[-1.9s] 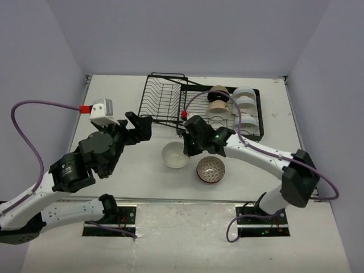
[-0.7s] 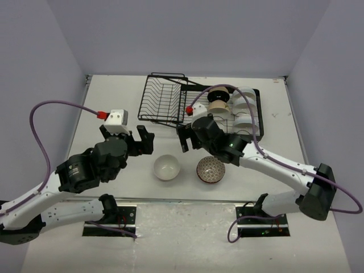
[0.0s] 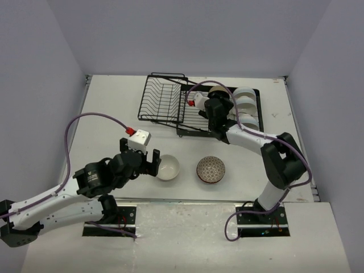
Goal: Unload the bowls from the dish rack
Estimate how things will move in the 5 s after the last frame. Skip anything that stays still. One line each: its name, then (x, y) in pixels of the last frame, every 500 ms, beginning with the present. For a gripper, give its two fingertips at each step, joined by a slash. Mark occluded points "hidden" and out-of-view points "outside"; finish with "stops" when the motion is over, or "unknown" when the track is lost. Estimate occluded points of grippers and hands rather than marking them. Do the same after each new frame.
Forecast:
tan bowl with white interior: (218, 110) (218, 109) (218, 109) (219, 106) (221, 97) (215, 94) (203, 131) (195, 152) (193, 154) stops
patterned bowl: (210, 169) (210, 169) (210, 169) (210, 169) (210, 169) (211, 170) (213, 178) (214, 181) stops
robot's left gripper: (139, 151)/(160, 159) (138, 149)/(159, 156) (138, 149)/(159, 157) (137, 149)/(158, 156) (137, 148)/(158, 156) (140, 146)/(161, 152) (174, 123)/(197, 129) (163, 130)/(186, 134) (147, 135)/(169, 138) (140, 140)/(163, 144) (131, 141)/(154, 145)
robot's right gripper: (219, 110)/(228, 99) (223, 105)/(224, 103) (224, 105)/(225, 104) (225, 102)/(225, 102) (228, 98)/(229, 98) (228, 86)/(228, 86) (217, 120)/(217, 120) (215, 136)/(215, 136) (201, 150)/(211, 149) (204, 154)/(204, 154) (205, 151)/(206, 151)

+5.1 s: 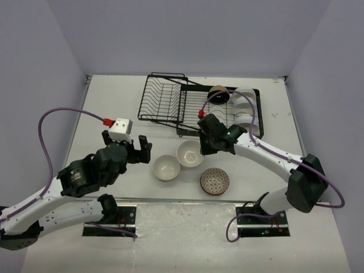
tan bowl with white interior: (190, 154) (167, 162) (162, 165) stops
robot's left gripper: (127, 140)/(150, 143) (122, 139)/(145, 142) (122, 140)/(145, 144) (123, 140)/(146, 144) (123, 140)/(147, 144) (124, 140)/(147, 144) (148, 125)/(172, 132) (204, 89)/(220, 105) (208, 89)/(218, 104) (205, 82)/(215, 93) (211, 89)/(215, 94)
robot's right gripper: (202, 152)/(203, 152) (177, 158)/(179, 157) (173, 160)/(174, 160) (171, 160)/(176, 158) (176, 161)/(177, 161) (180, 152)/(183, 151) (219, 122)/(237, 123) (259, 139)/(278, 144) (258, 152)/(277, 154) (254, 156)/(273, 156) (253, 157)/(272, 156)

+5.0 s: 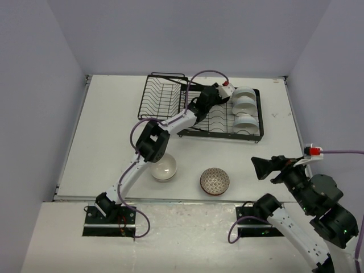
tan bowl with black interior: (218, 95) (218, 95) (218, 96) (217, 96) (217, 97) (218, 98) (220, 94) (226, 76) (212, 85) (192, 117) (172, 149)
white bowl: (246, 125) (246, 125) (246, 127) (246, 128) (246, 130) stops
white bowl: (244, 96) (244, 96) (245, 97) (246, 99) (246, 101) stops
robot's left gripper: (211, 89)/(215, 94) (211, 90)/(212, 91) (211, 93)/(212, 93) (209, 92)/(210, 93) (211, 93)/(211, 93) (211, 93)/(212, 94) (214, 91)/(215, 92) (218, 69)/(219, 69) (193, 81)/(194, 82) (158, 137)/(159, 137) (147, 160)/(148, 160)
robot's right gripper: (253, 157)/(272, 156) (253, 158)/(271, 156) (252, 160)/(270, 157) (251, 160)/(269, 157) (252, 161)/(270, 157) (252, 161)/(269, 157) (253, 161)/(271, 157) (256, 159)/(274, 156) (239, 144)/(258, 143) (228, 141)/(245, 139) (228, 146)/(246, 144)

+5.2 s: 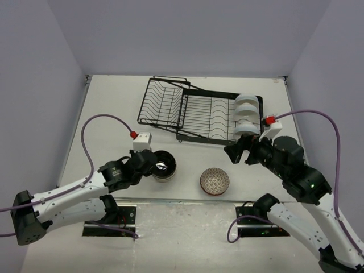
white bowl: (246, 132) (246, 132) (246, 132) (246, 132) (246, 132) (246, 129) (247, 125) (246, 120) (246, 118) (246, 120) (245, 122)
robot's left gripper: (149, 159)/(150, 159) (147, 156)/(156, 156) (136, 146)/(157, 146) (112, 144)/(136, 144) (109, 144)/(133, 144) (108, 141)/(131, 141) (109, 140)/(132, 139) (110, 139)/(133, 139) stops
robot's right gripper: (225, 147)/(244, 145) (222, 147)/(241, 145) (221, 137)/(240, 141) (243, 123)/(250, 138) (246, 120)/(250, 133) (245, 118)/(248, 127) (245, 116)/(246, 119) (247, 115)/(248, 117) (234, 112)/(240, 116) (230, 119)/(237, 122) (233, 119)/(234, 120)

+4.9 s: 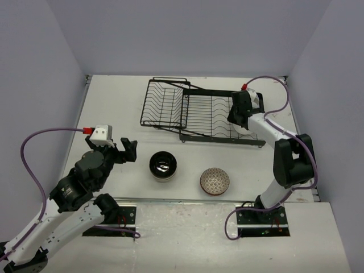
white bowl: (245, 122) (246, 123) (246, 123) (247, 124) (246, 122) (232, 122) (209, 124) (200, 127) (199, 121) (200, 116) (200, 115)
robot's left gripper: (113, 139)/(136, 141) (113, 139)/(136, 141) (113, 139)/(136, 141) (114, 139)/(136, 141) (115, 139)/(137, 141) (122, 132)/(144, 133) (154, 112)/(175, 110) (183, 109)/(203, 107) (182, 115)/(202, 116) (183, 119)/(199, 121) (195, 119)/(196, 119)
robot's right gripper: (232, 119)/(233, 119) (233, 119)/(233, 120) (234, 124)/(234, 125) (236, 126)/(236, 127) (235, 125)/(236, 125) (224, 123)/(225, 123) (203, 134)/(204, 134) (198, 139)/(198, 139) (196, 135)/(197, 135) (199, 135)/(199, 135) (199, 134)/(200, 133)

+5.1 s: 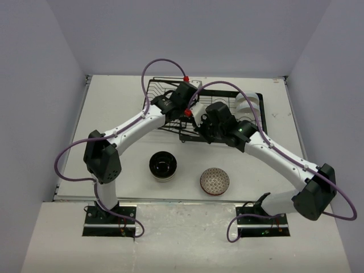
white bowl: (200, 115) (200, 114) (193, 109) (133, 107) (114, 136) (117, 142) stops
robot's left gripper: (196, 120)/(196, 120) (195, 119)/(195, 119) (186, 105)/(186, 105) (110, 114)/(111, 114) (105, 148)/(105, 147) (103, 155)/(113, 138) (102, 122)/(119, 112) (102, 137)/(123, 132) (104, 137)/(126, 134) stops
robot's right gripper: (200, 134)/(200, 133) (199, 138)/(207, 128) (202, 130)/(216, 117) (208, 129)/(228, 119) (211, 129)/(232, 121) (216, 126)/(237, 121) (241, 110)/(255, 121) (248, 101)/(249, 115) (245, 104)/(245, 107) stops

